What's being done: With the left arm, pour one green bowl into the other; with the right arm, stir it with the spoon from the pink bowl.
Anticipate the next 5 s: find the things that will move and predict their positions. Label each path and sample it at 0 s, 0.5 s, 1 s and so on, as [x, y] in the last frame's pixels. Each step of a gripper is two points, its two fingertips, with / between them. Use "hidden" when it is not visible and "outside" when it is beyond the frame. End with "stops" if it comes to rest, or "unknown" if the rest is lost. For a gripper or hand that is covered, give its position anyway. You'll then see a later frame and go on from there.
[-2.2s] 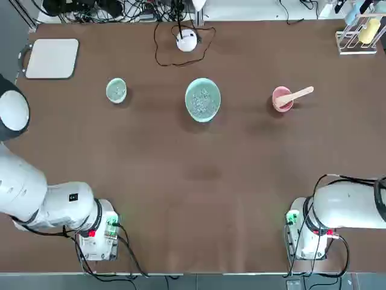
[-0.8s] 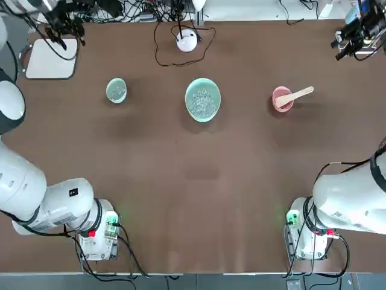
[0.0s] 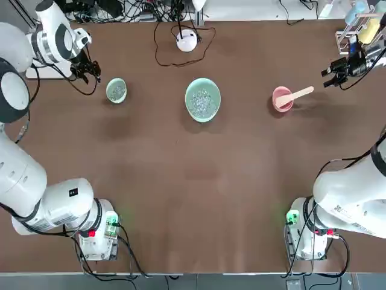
small green bowl: [116, 91] [116, 91] [116, 91] [117, 89] [120, 81] [125, 69] [130, 58] [141, 54] [154, 60] [165, 66] [174, 65]
left gripper: [100, 82]/[87, 83] [107, 86]/[97, 88] [111, 89]/[103, 91] [111, 90]/[107, 91] [114, 83]/[111, 84] [118, 72]/[115, 73] [122, 61]/[119, 62] [133, 54]/[130, 55] [146, 58]/[143, 59] [157, 64]/[154, 65] [167, 70]/[164, 70]
right gripper: [322, 74]/[324, 85] [313, 80]/[317, 90] [307, 84]/[311, 92] [306, 90]/[309, 96] [306, 92]/[309, 97] [306, 91]/[309, 97] stops

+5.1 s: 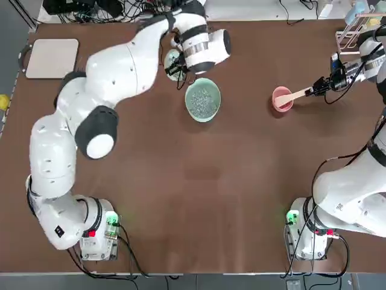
small green bowl: [176, 65] [181, 65] [186, 65] [188, 67] [189, 71] [188, 72] [186, 69] [185, 67] [182, 68] [176, 56] [164, 48]
wooden spoon: [294, 96] [298, 90] [303, 83] [305, 74] [304, 70] [304, 71] [304, 71] [303, 68] [300, 60] [293, 53] [279, 52]
left gripper: [169, 71]/[166, 71] [179, 74]/[176, 75] [187, 76]/[185, 77] [188, 79]/[185, 79] [187, 84]/[183, 83] [185, 85]/[182, 84] [184, 82]/[180, 81] [182, 80]/[179, 80] [180, 81]/[176, 81] [174, 69]/[171, 69] [161, 60]/[157, 61]
right gripper: [306, 91]/[307, 95] [311, 84]/[313, 87] [317, 76]/[319, 79] [320, 63]/[322, 66] [319, 58]/[321, 61] [318, 58]/[320, 62] [318, 58]/[320, 61] [317, 54]/[319, 57] [315, 44]/[317, 47] [308, 35]/[310, 38] [293, 33]/[295, 36]

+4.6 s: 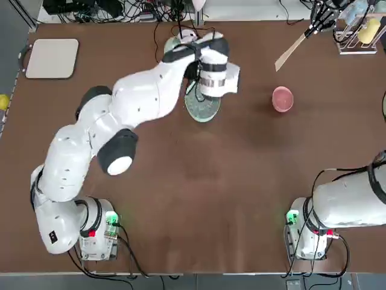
small green bowl: [174, 50] [161, 48] [146, 51] [126, 48] [108, 39] [98, 38] [104, 59] [110, 80] [115, 92] [117, 95] [118, 96]
wooden spoon: [290, 51] [277, 52] [258, 58] [236, 67] [217, 77] [203, 87] [205, 90] [208, 93] [210, 93] [203, 92] [203, 92]
left gripper: [172, 62]/[169, 63] [158, 59]/[155, 60] [139, 55]/[136, 56] [116, 48]/[113, 49] [98, 41]/[95, 42] [89, 39]/[86, 41] [96, 61]/[93, 62] [103, 82]/[100, 83] [109, 95]/[106, 97] [112, 97]/[107, 101] [108, 82]/[100, 89]
right gripper: [305, 34]/[307, 36] [290, 33]/[292, 35] [268, 39]/[270, 40] [242, 50]/[245, 51] [221, 63]/[223, 64] [205, 76]/[207, 77] [207, 81]/[209, 81] [209, 84]/[211, 85] [209, 85]/[212, 86] [202, 83]/[205, 83] [203, 82]/[205, 82]

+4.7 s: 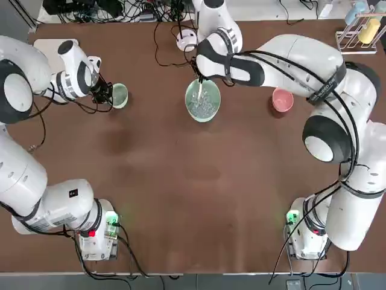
wooden spoon: [200, 91] [205, 92] [210, 92] [203, 89] [204, 83] [210, 82] [222, 70] [243, 56] [263, 59] [276, 68] [283, 73]
left gripper: [113, 98]/[108, 102] [105, 72]/[94, 81] [97, 46]/[80, 59] [80, 24]/[65, 36] outside outside outside outside outside outside outside
right gripper: [200, 82]/[202, 82] [204, 82]/[207, 82] [209, 82]/[212, 83] [201, 80]/[204, 80] [204, 72]/[206, 72] [210, 69]/[213, 69] [224, 55]/[227, 56] [247, 39]/[250, 39] [268, 41]/[271, 43] [284, 50]/[287, 53] [294, 57]/[297, 61]

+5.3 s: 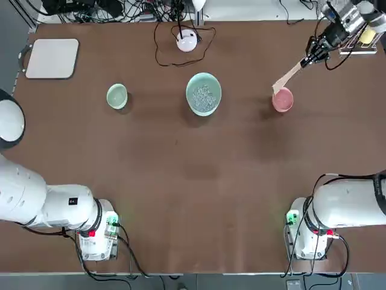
wooden spoon: [288, 76] [295, 82] [296, 86] [296, 88] [296, 91] [296, 92] [296, 94] [295, 95] stops
right gripper: [301, 63]/[303, 66] [309, 72]/[311, 76] [310, 78]/[312, 82] [309, 81]/[310, 86] [309, 84]/[310, 89] [309, 87]/[310, 92] [309, 90]/[311, 95] [308, 90]/[309, 96] [307, 90]/[308, 96] [307, 86]/[309, 96] [308, 85]/[309, 97]

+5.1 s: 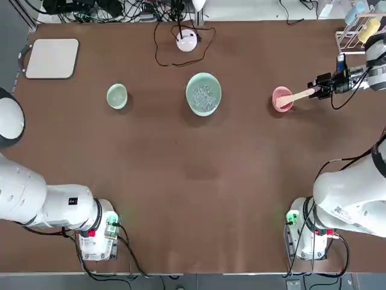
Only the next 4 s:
right gripper: [308, 85]/[309, 97] [309, 80]/[312, 93] [313, 68]/[320, 81] [324, 44]/[335, 55] [334, 21]/[350, 30] [332, 17]/[352, 24] [326, 18]/[350, 22] [325, 15]/[351, 18] [331, 6]/[356, 9]

